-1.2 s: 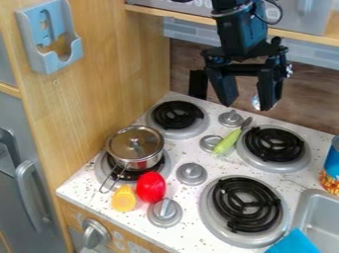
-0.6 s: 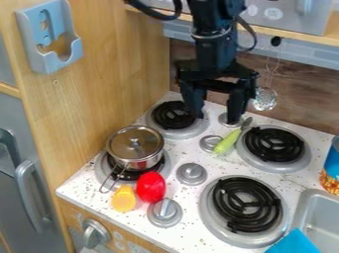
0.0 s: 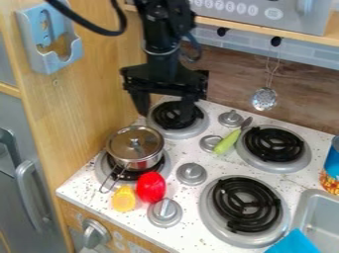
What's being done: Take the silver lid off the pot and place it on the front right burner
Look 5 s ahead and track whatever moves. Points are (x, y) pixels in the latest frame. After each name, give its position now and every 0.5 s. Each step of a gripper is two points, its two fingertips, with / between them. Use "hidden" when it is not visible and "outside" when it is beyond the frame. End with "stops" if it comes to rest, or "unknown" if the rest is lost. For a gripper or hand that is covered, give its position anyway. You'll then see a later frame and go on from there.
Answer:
silver lid: (135, 143) (135, 143) (135, 143) (135, 143) (136, 143) (136, 142) (138, 141) (147, 140) (185, 150) (222, 160) (243, 178)
black robot gripper: (145, 116)/(185, 121) (116, 117)/(154, 119) (118, 124)/(154, 126) (120, 130)/(153, 134) (124, 134)/(150, 137) (128, 138)/(146, 140) (131, 139)/(144, 140) (140, 138)/(153, 139) (178, 147)/(191, 149) (215, 156)/(228, 158) (237, 174)/(250, 176)

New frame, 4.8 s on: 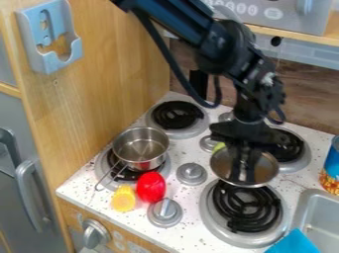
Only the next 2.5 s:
silver lid: (244, 166) (241, 193) (235, 206) stops
black robot gripper: (237, 162)/(251, 164) (233, 187)/(249, 191) (220, 194)/(245, 203) (216, 172)/(254, 185) (205, 151)/(244, 164) (194, 130)/(233, 143)

